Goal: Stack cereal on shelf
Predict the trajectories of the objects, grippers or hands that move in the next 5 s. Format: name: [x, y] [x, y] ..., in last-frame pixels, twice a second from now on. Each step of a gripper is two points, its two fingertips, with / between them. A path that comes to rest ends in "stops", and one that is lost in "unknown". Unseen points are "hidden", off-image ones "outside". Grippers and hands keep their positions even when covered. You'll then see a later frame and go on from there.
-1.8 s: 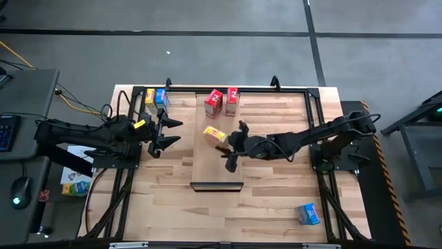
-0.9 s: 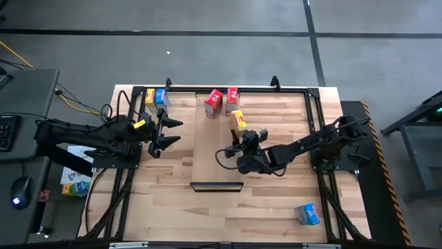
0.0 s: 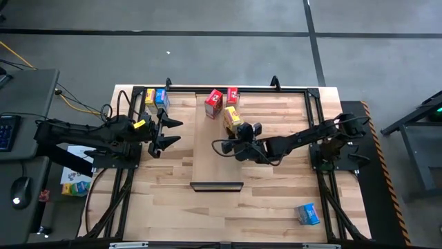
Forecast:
robot's left gripper: [183, 124]/[181, 137] [183, 124]/[181, 137] [183, 124]/[181, 138] [183, 124]/[181, 138] [183, 123]/[182, 136] [185, 112]/[188, 122] [196, 107]/[196, 107] [204, 104]/[204, 104] [207, 110]/[207, 110] [200, 110]/[200, 110] [173, 99]/[175, 100]
robot's right gripper: [227, 128]/[233, 125] [228, 128]/[234, 125] [226, 131]/[235, 126] [229, 134]/[238, 127] [236, 138]/[244, 129] [245, 132]/[253, 123] [244, 134]/[253, 125] [245, 134]/[254, 125] [245, 134]/[254, 125] [246, 133]/[255, 124] [253, 130]/[262, 122]

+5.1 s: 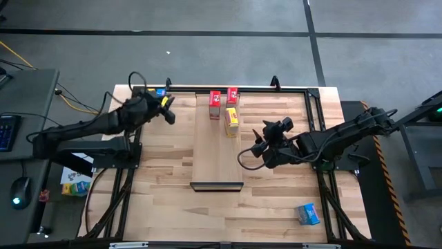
blue cereal box: [162, 101] [162, 101] [162, 101] [162, 101] [162, 101] [162, 100] [162, 97] [161, 94] [168, 99] [190, 136] [210, 154]
robot's left gripper: [171, 95]/[174, 97] [155, 89]/[168, 94] [156, 91]/[169, 94] [156, 93]/[168, 96] [154, 93]/[167, 95] [155, 97]/[168, 100] [157, 98]/[168, 101] [162, 96]/[168, 97] [166, 94]/[171, 96] [183, 124]/[184, 129] [214, 157]/[212, 165]

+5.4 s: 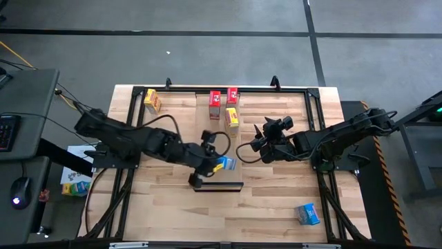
blue cereal box: [224, 164] [225, 160] [227, 157] [228, 156] [228, 156] [229, 156] [229, 156] [229, 156] [228, 156] [228, 154] [229, 152]
robot's left gripper: [222, 157]/[220, 164] [225, 156]/[223, 163] [227, 153]/[225, 159] [229, 150]/[226, 161] [225, 141]/[223, 155] [207, 132]/[207, 147] [191, 131]/[192, 145] [181, 128]/[182, 142] stops
robot's right gripper: [254, 125]/[264, 118] [254, 125]/[264, 119] [253, 125]/[262, 119] [252, 126]/[262, 119] [252, 126]/[261, 119] [252, 134]/[260, 125] [251, 153]/[257, 143] [239, 169]/[243, 157] [235, 164]/[240, 152] [230, 159]/[233, 147] [229, 155]/[234, 146]

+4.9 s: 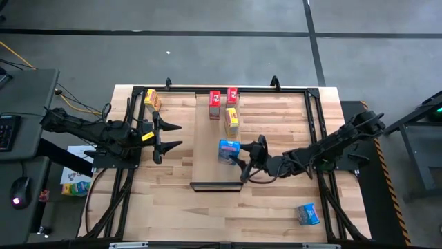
blue cereal box: [229, 151] [231, 152] [229, 154] [229, 146] [236, 142] [239, 141] [237, 142] [237, 143] [235, 145] stops
robot's right gripper: [230, 155]/[235, 145] [231, 156]/[236, 149] [229, 159]/[237, 154] [229, 151]/[236, 146] [237, 145]/[245, 141] [236, 146]/[243, 142] [235, 148]/[242, 143] [234, 151]/[243, 144] [233, 156]/[242, 148] [230, 162]/[238, 153] [249, 160]/[257, 150]

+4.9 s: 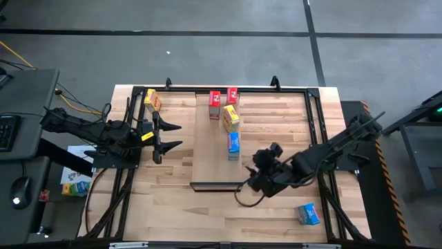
robot's left gripper: [181, 128]/[182, 142] [181, 128]/[182, 141] [181, 127]/[182, 140] [181, 125]/[182, 139] [181, 126]/[182, 139] [186, 124]/[189, 137] [201, 122]/[204, 134] [205, 120]/[208, 130] [188, 116]/[191, 126] [160, 95]/[169, 102] [140, 93]/[154, 98]
robot's right gripper: [245, 166]/[252, 156] [266, 123]/[267, 122] [261, 127]/[261, 127] [247, 127]/[247, 127] [241, 124]/[241, 124] [239, 126]/[239, 126] [238, 127]/[238, 127] [237, 129]/[237, 129] [238, 129]/[238, 129] [244, 124]/[244, 124] [243, 126]/[245, 122]

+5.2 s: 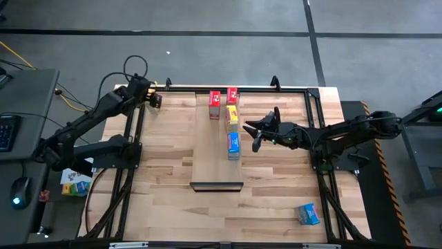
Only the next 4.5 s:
yellow cereal box: [153, 101] [153, 101] [153, 101] [153, 101] [152, 100] [152, 98] [160, 95] [170, 104] [184, 132] [198, 144]
robot's left gripper: [139, 93]/[153, 97] [141, 96]/[154, 98] [142, 99]/[156, 100] [143, 100]/[156, 101] [147, 101]/[154, 101] [151, 99]/[156, 99] [156, 97]/[161, 98] [164, 94]/[168, 96] [174, 129]/[175, 134] [196, 143]/[196, 150]

